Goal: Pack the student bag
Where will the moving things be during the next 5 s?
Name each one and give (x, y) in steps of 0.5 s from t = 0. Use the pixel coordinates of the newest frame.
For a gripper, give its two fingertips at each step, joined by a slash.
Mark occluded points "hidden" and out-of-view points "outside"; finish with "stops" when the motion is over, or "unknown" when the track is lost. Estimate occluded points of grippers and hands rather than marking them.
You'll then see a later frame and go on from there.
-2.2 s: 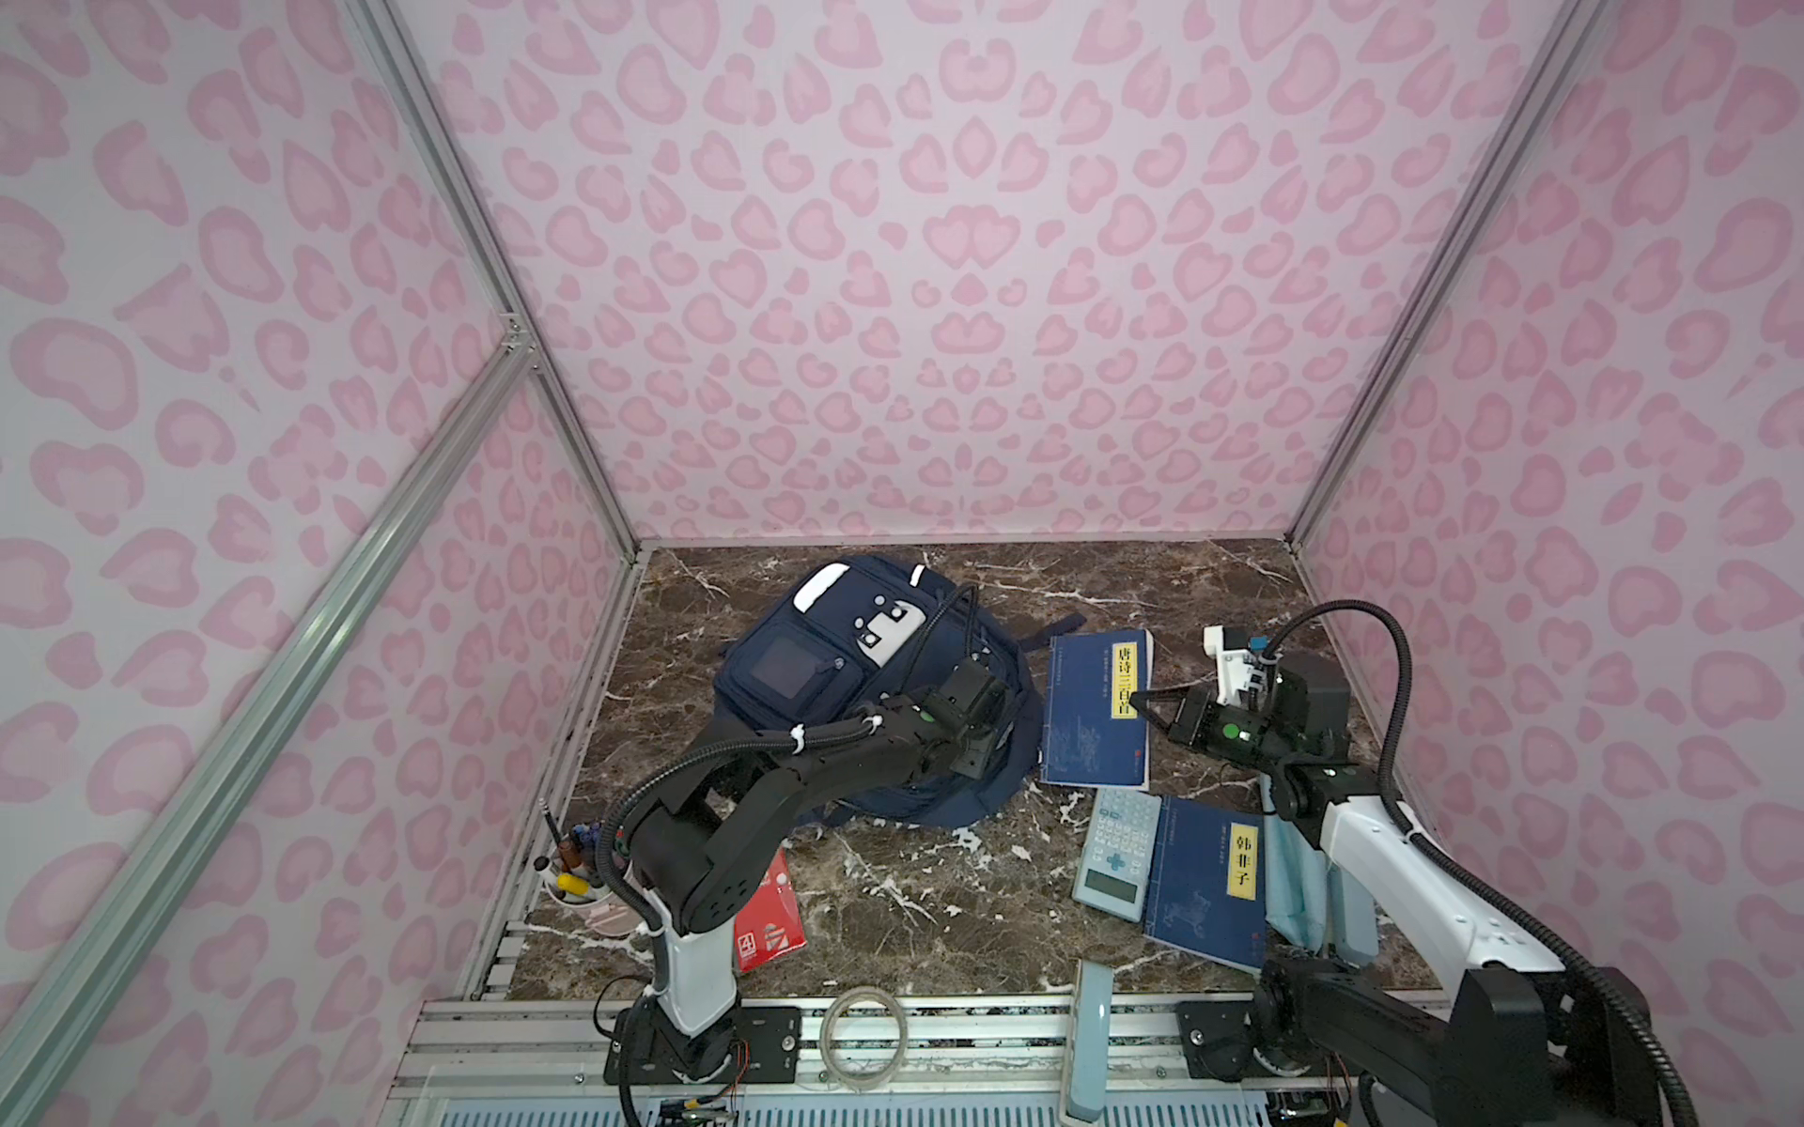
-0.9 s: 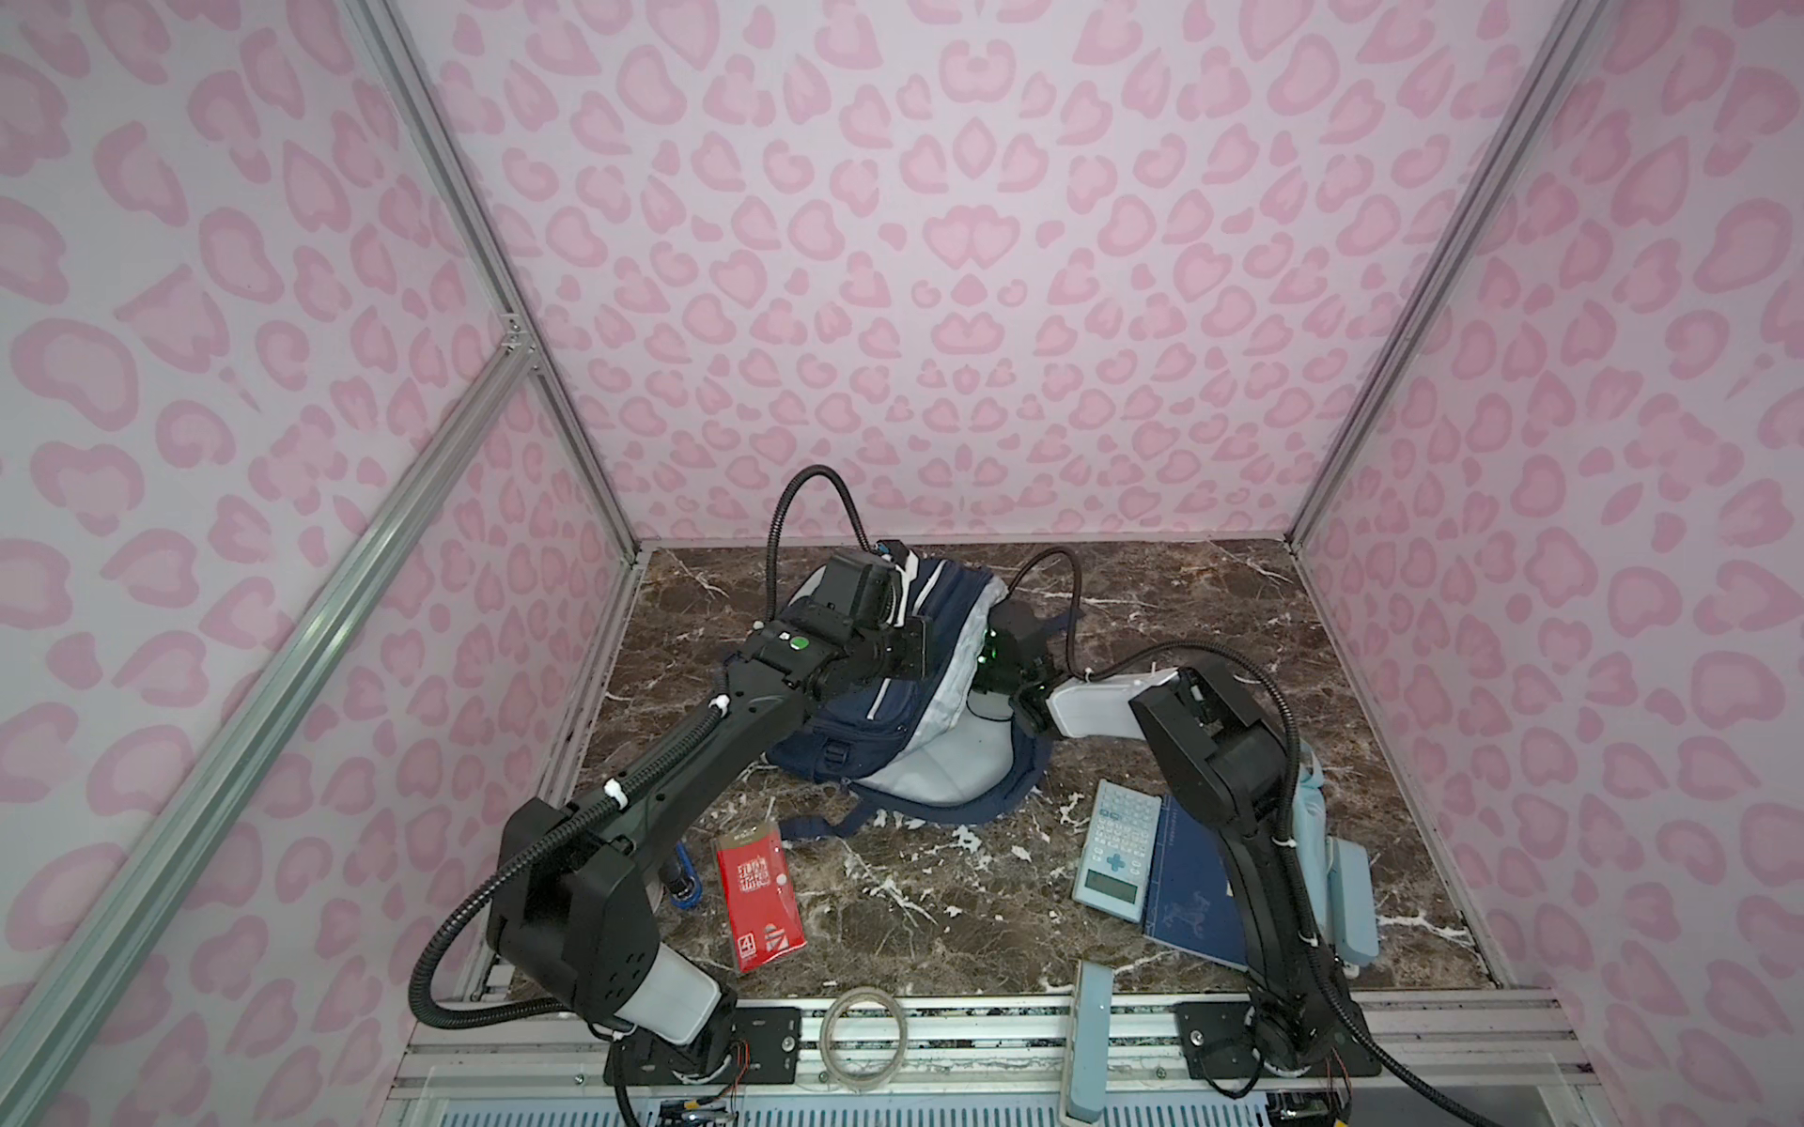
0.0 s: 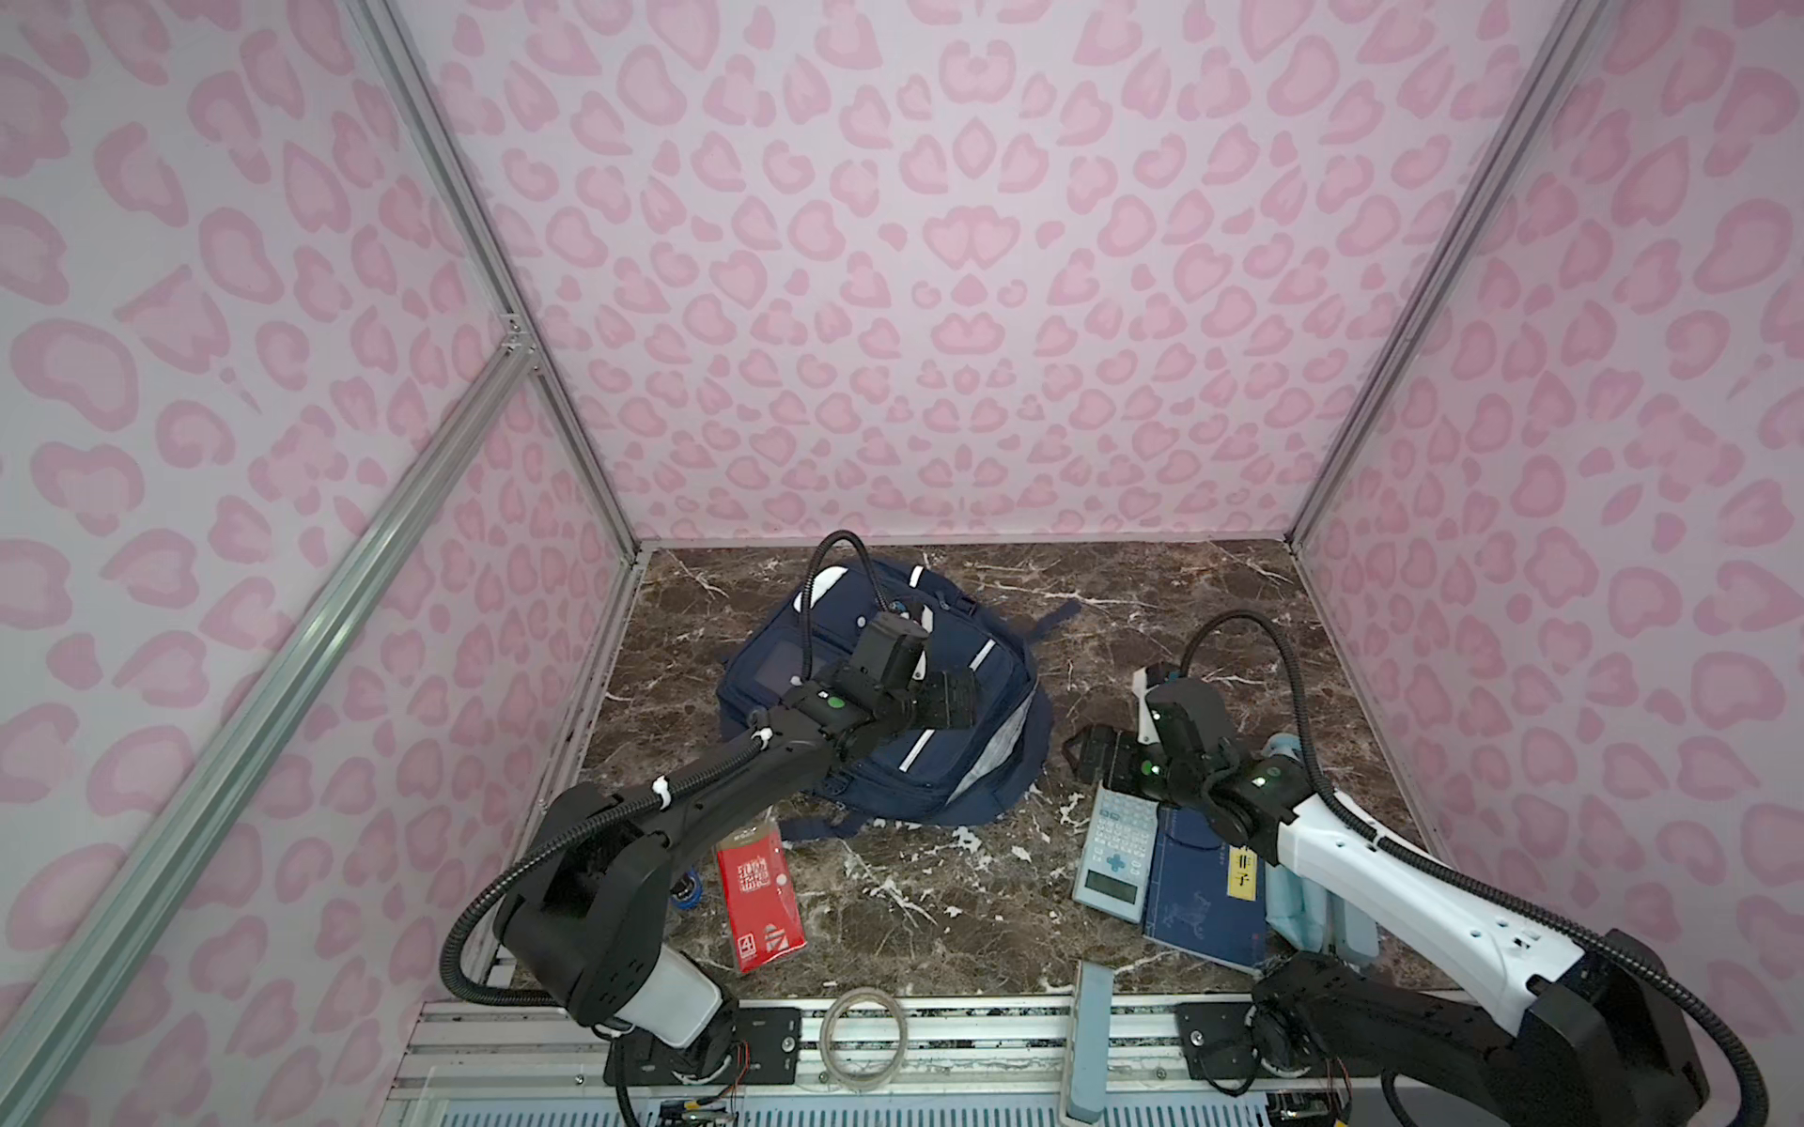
blue book with yellow label: (1206, 882) (1206, 882) (1206, 882) (1188, 849) (1165, 799) (1160, 776) (1152, 769) (1151, 765) (1157, 756) (1158, 744) (1143, 724)
light blue calculator: (1116, 851) (1116, 851) (1116, 851) (1099, 846) (1080, 838) (1078, 833) (1071, 831) stops
left gripper: (978, 679)/(978, 721) (1052, 736)/(1046, 782) (1093, 770)/(1084, 817) (1104, 763)/(1094, 807) (1120, 743)/(1112, 782) (1133, 727)/(1127, 760) (1142, 707)/(1136, 735) (1141, 708)/(1136, 732) (1138, 711)/(1134, 731) (1136, 707)/(1133, 724) (1131, 687)/(1128, 699)
right gripper: (1068, 741)/(1071, 766) (1151, 802)/(1154, 827) (1195, 835)/(1198, 859) (1187, 808)/(1190, 830) (1176, 757)/(1179, 778) (1175, 727)/(1178, 744) (1185, 730)/(1188, 747) (1192, 730)/(1194, 747) (1202, 717)/(1205, 734) (1204, 702)/(1206, 718) (1181, 694)/(1184, 708)

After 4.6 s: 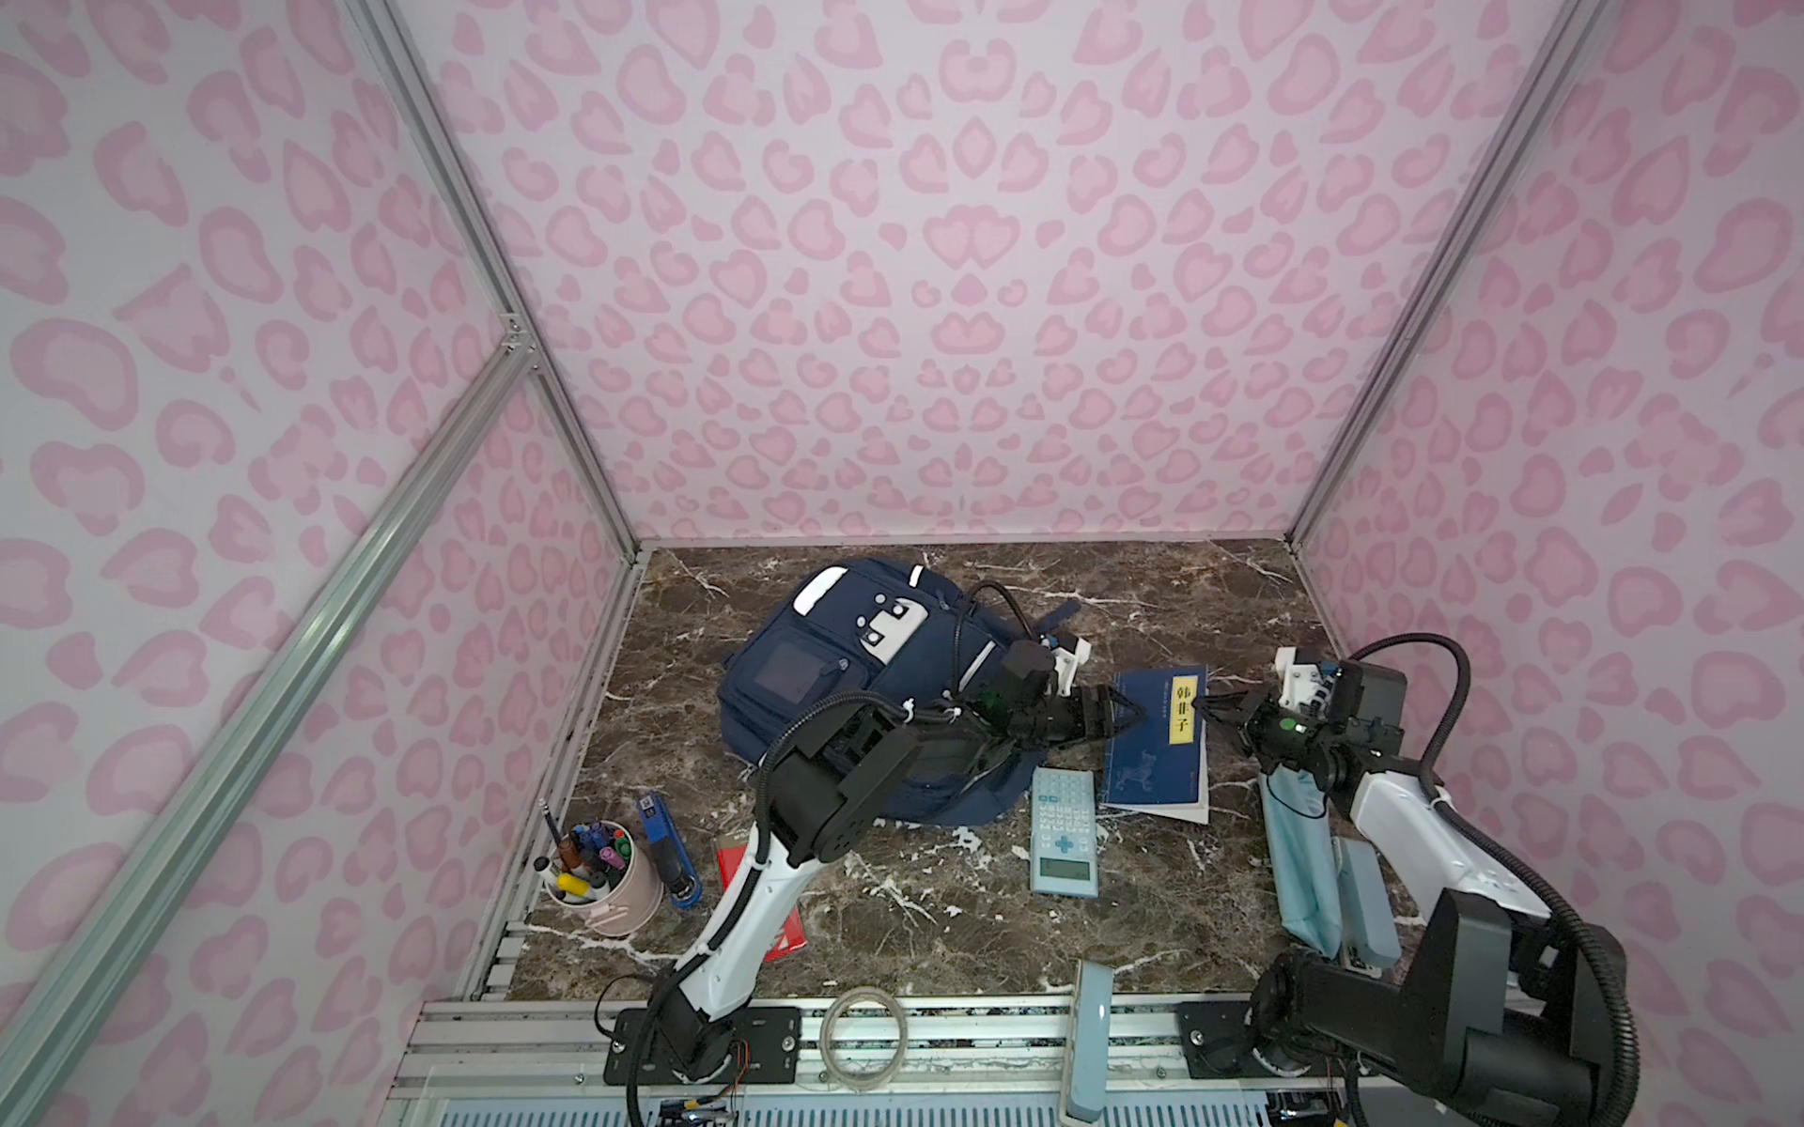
blue book with yellow label: (1156, 741) (1142, 721) (1102, 687) (1106, 687) (1116, 685) (1113, 691) (1126, 701) (1110, 718) (1054, 730) hidden hidden
left gripper: (1136, 704)/(1133, 721) (1130, 685)/(1127, 696) (1094, 654)/(1091, 665) (1092, 652)/(1089, 663) (1096, 648)/(1094, 659) (1075, 655)/(1075, 670) (991, 659)/(990, 695) (994, 720)/(989, 731) (949, 650)/(949, 662) (924, 625)/(924, 636) (926, 633)/(926, 645)
right gripper: (1201, 699)/(1204, 716) (1178, 693)/(1181, 707) (1122, 682)/(1125, 693) (1117, 680)/(1119, 691) (1105, 682)/(1108, 693) (1116, 688)/(1119, 699) (1133, 695)/(1136, 707) (1122, 712)/(1124, 723) (1052, 717)/(1054, 729) (950, 667)/(951, 680) (969, 659)/(969, 680)

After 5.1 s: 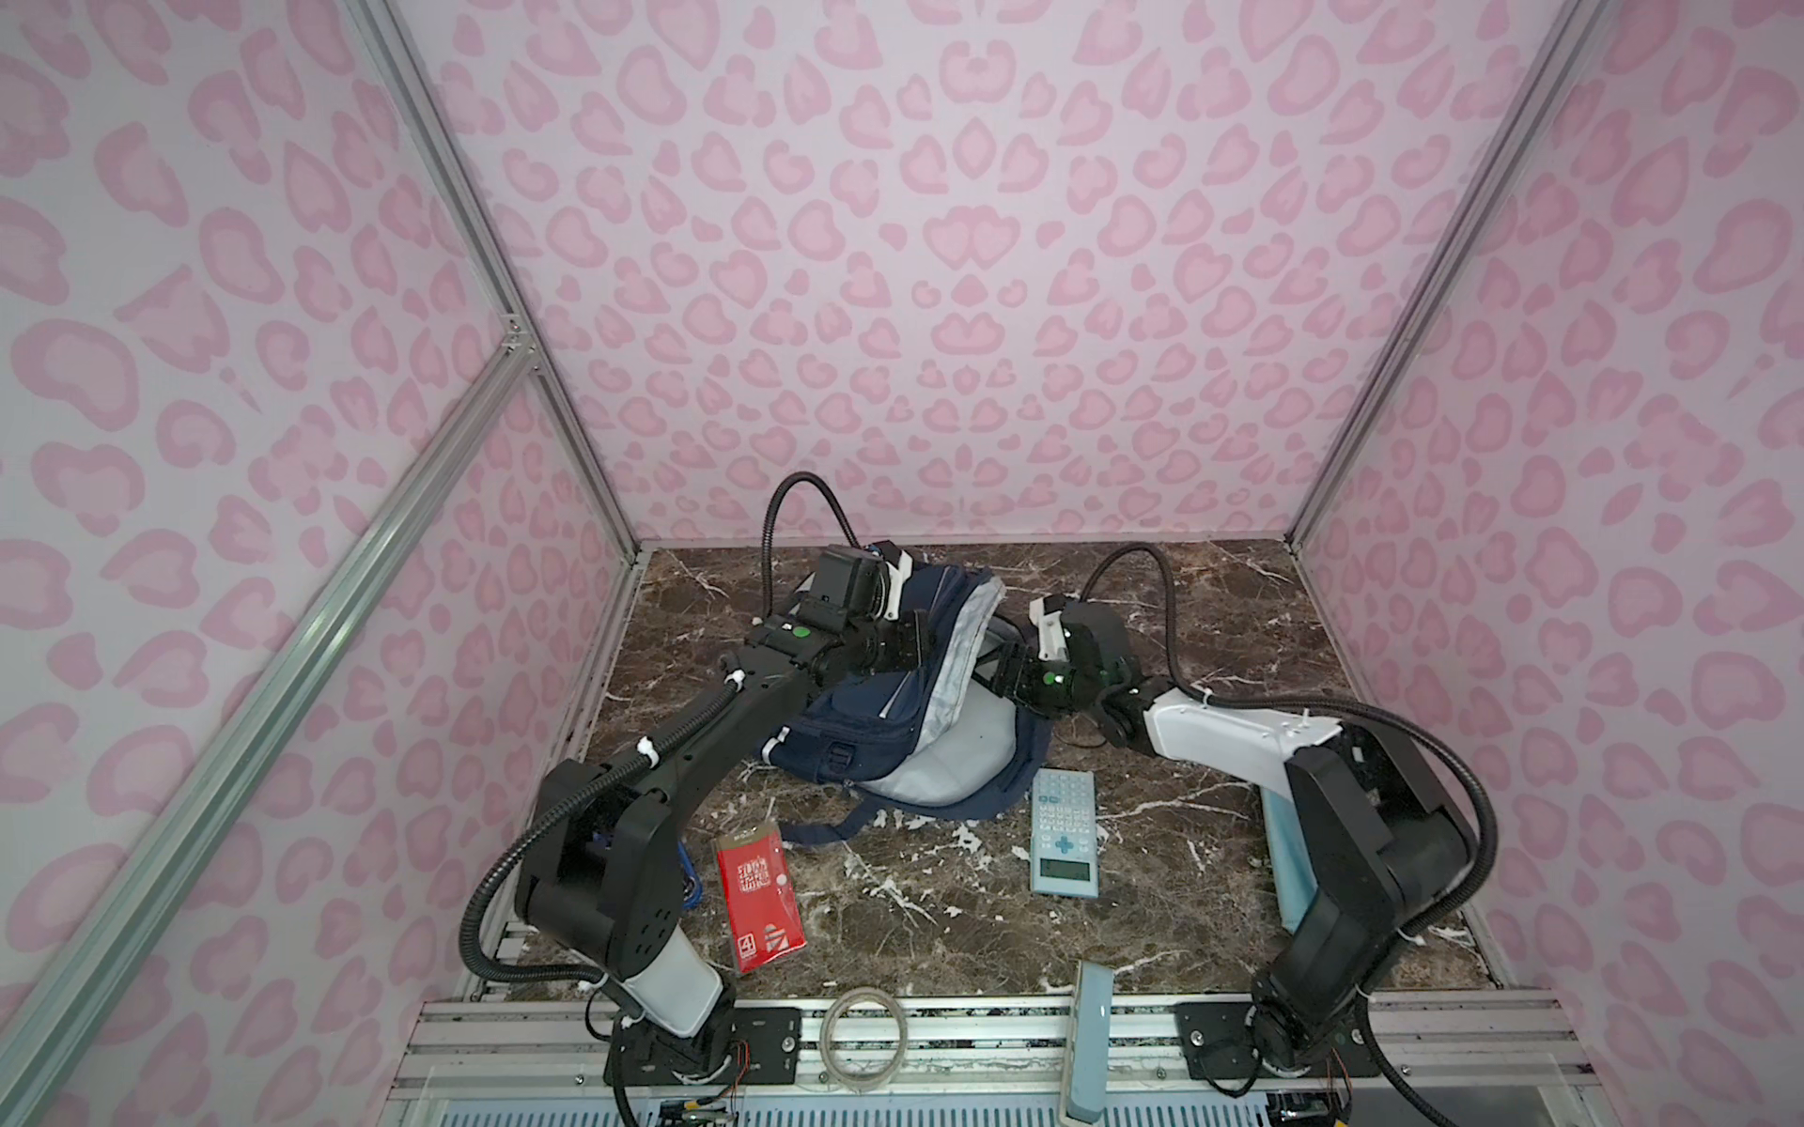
navy blue backpack: (891, 685) (874, 675) (877, 670) (881, 666) (896, 659) (897, 660) (892, 664) (891, 659) (891, 648) (896, 659) (888, 668)
left gripper: (927, 637)/(927, 648) (944, 651)/(945, 685) (866, 702)/(873, 730) (839, 759)/(841, 774) (855, 751)/(857, 762) (855, 752)/(858, 763) (848, 754)/(851, 765) (855, 759)/(858, 770) (865, 769)/(868, 780) stops
right gripper: (978, 659)/(978, 682) (979, 773)/(983, 805) (901, 826)/(911, 850) (892, 792)/(898, 809) (884, 780)/(888, 795) (918, 778)/(921, 792) (989, 773)/(992, 787) (968, 770)/(971, 784) (879, 786)/(885, 800) (936, 786)/(942, 800) (1029, 727)/(1032, 741)

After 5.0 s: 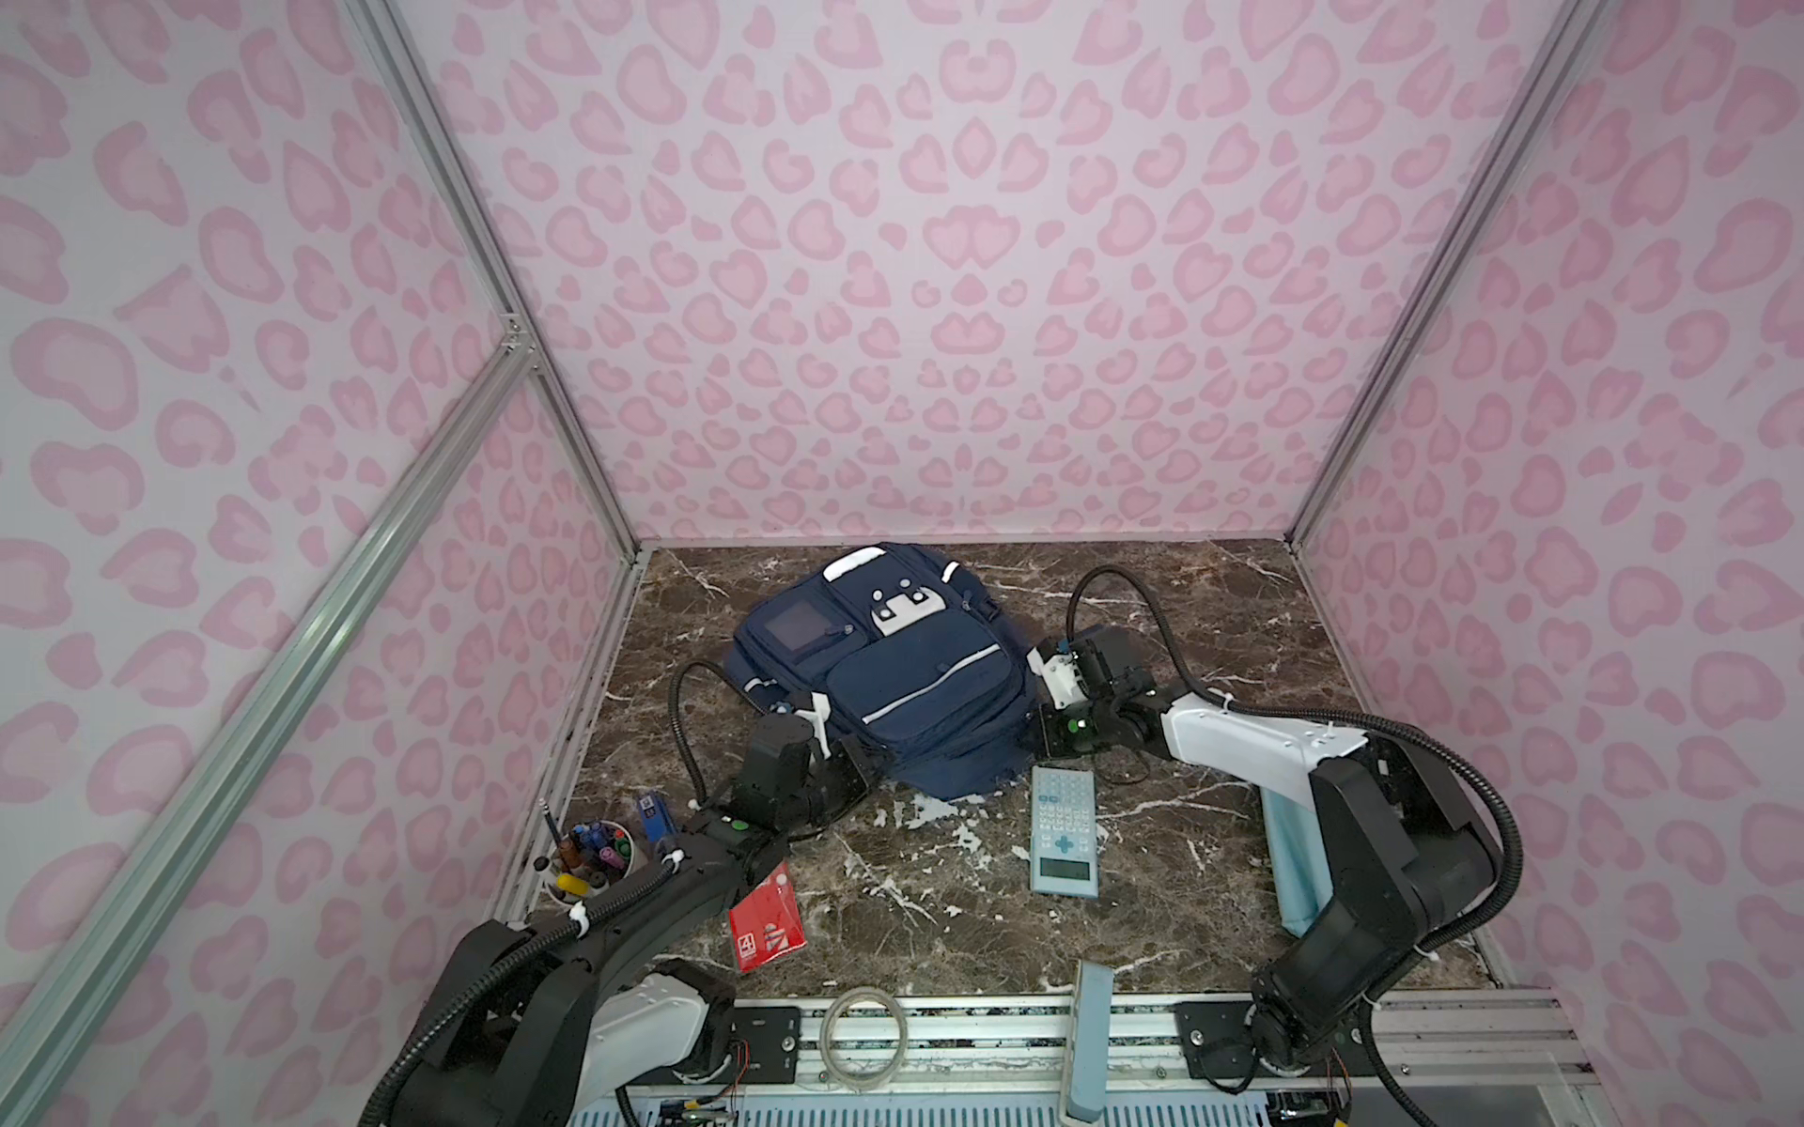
navy blue backpack: (888, 668) (894, 665) (891, 671) (894, 673) (898, 678) (897, 681) (896, 686) (903, 692) (919, 696) stops
left gripper: (871, 764)/(874, 775) (848, 696)/(851, 713) (865, 772)/(871, 786) (868, 775)/(871, 786) (882, 770)/(885, 781) (883, 771)/(886, 783) (873, 786)/(876, 797) (875, 789)/(878, 800) (876, 792)/(878, 803) (874, 796)/(875, 808) (863, 802)/(863, 813)
right gripper: (1029, 727)/(1032, 741) (975, 766)/(978, 780) (882, 789)/(885, 803) (922, 780)/(925, 795) (978, 748)/(981, 759) (987, 766)/(990, 777) (953, 788)/(956, 801) (1016, 753)/(1019, 767) (1054, 719)/(1057, 733) (1071, 704)/(1074, 719) (1040, 654)/(1043, 668)

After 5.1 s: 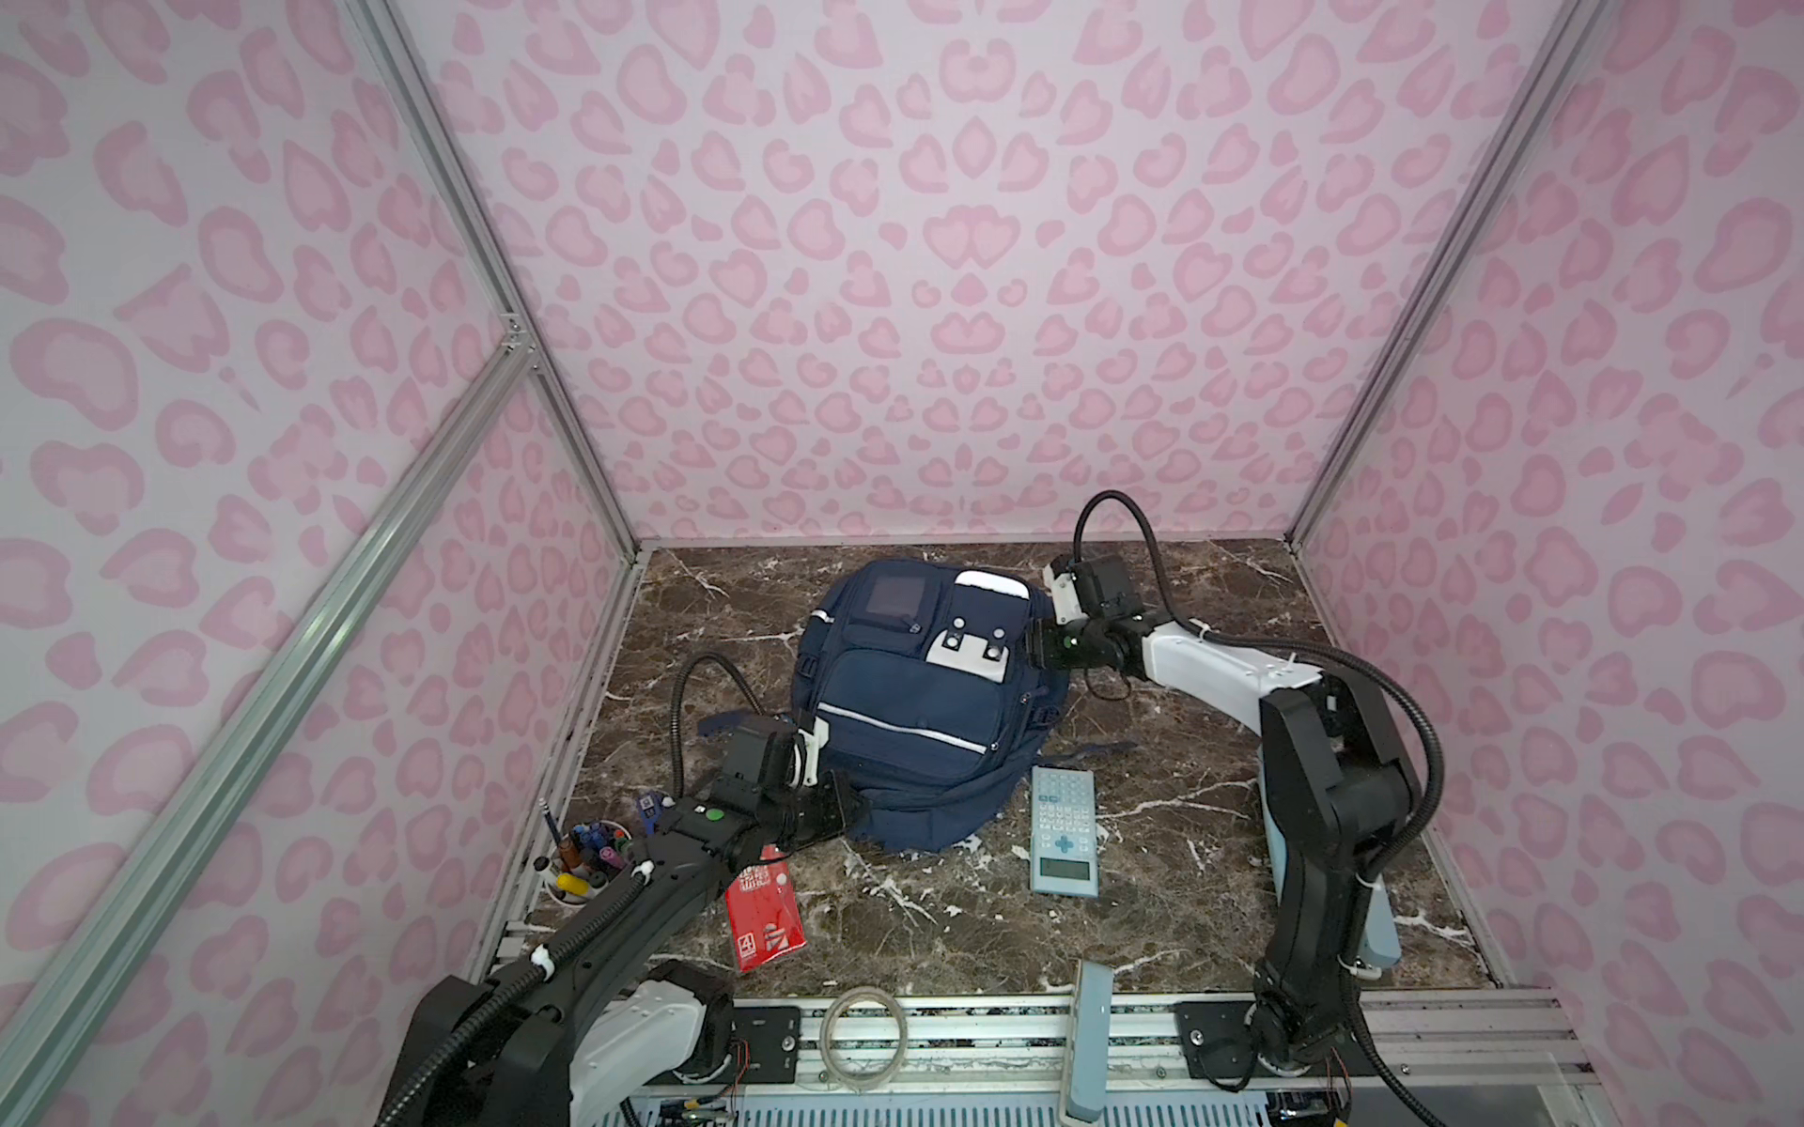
light blue calculator: (1063, 831) (1063, 833) (1065, 836) (1065, 837) (1065, 845) (1065, 860) stops
left gripper: (860, 803)/(860, 814) (841, 766)/(841, 778) (824, 693)/(824, 707) (836, 700)/(837, 723) (858, 749)/(860, 763) (862, 740)/(863, 754) (910, 751)/(912, 765) (956, 753)/(956, 770) (989, 739)/(988, 756) (983, 736)/(980, 753) (950, 738)/(948, 754)
right gripper: (1032, 642)/(1034, 656) (1031, 670)/(1035, 684) (1036, 717)/(1041, 731) (1043, 702)/(1049, 716) (1049, 687)/(1055, 700) (1018, 738)/(1024, 750) (979, 751)/(988, 765) (986, 733)/(994, 747) (1005, 722)/(1013, 736) stops

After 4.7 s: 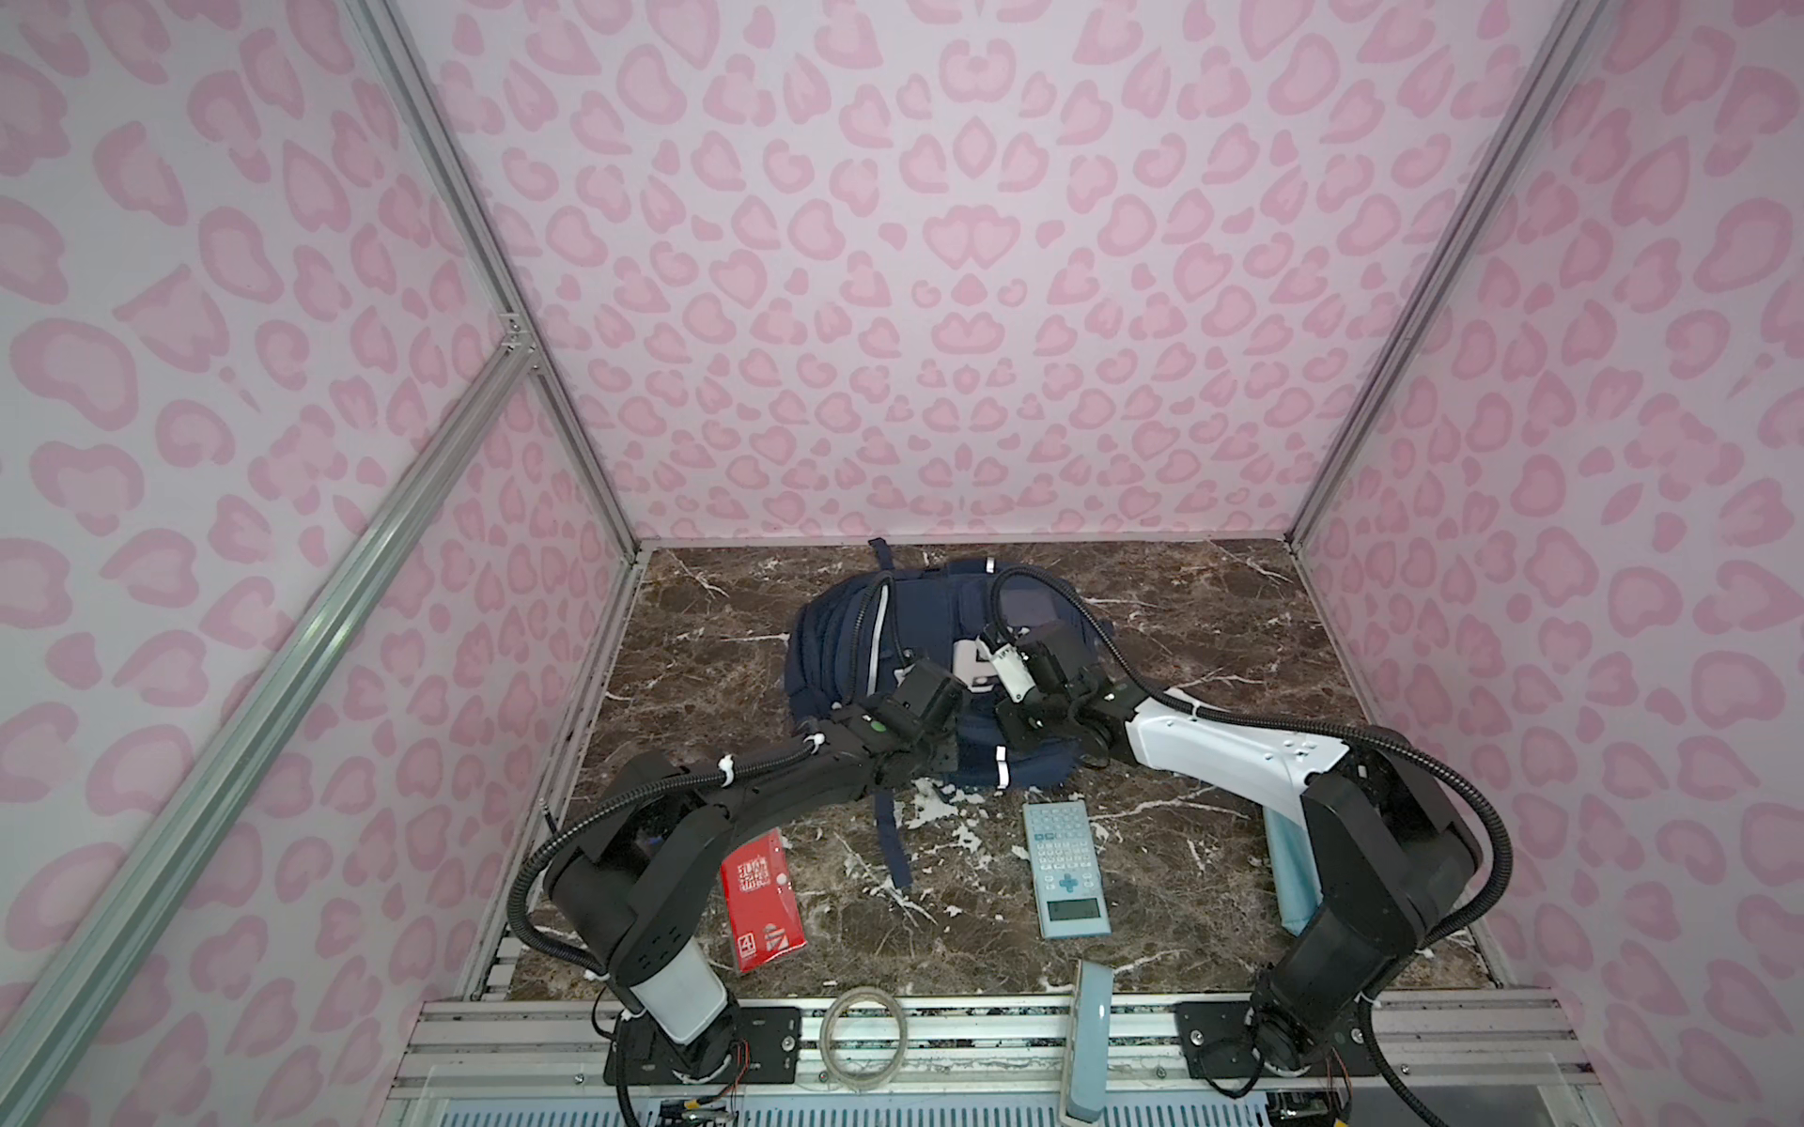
navy blue backpack: (942, 673) (938, 673) (935, 673) (941, 672) (975, 674) (980, 675) (971, 675) (963, 678) (956, 683) (941, 684) (919, 680)
left gripper: (967, 738)/(964, 755) (940, 737)/(938, 753) (913, 736)/(912, 751) (884, 735)/(884, 749) (900, 740)/(900, 755) (912, 752)/(912, 766) (898, 752)/(898, 766) (886, 750)/(886, 764) (863, 747)/(864, 761) (846, 746)/(848, 760) (885, 761)/(888, 775)
right gripper: (1004, 718)/(1012, 733) (995, 731)/(1004, 745) (987, 743)/(996, 757) (994, 747)/(1002, 761) (1010, 756)/(1019, 770) (998, 773)/(1007, 787) (989, 783)/(998, 797) (966, 791)/(974, 804) (963, 782)/(973, 792) (1015, 752)/(1025, 761) (1012, 759)/(1022, 771)

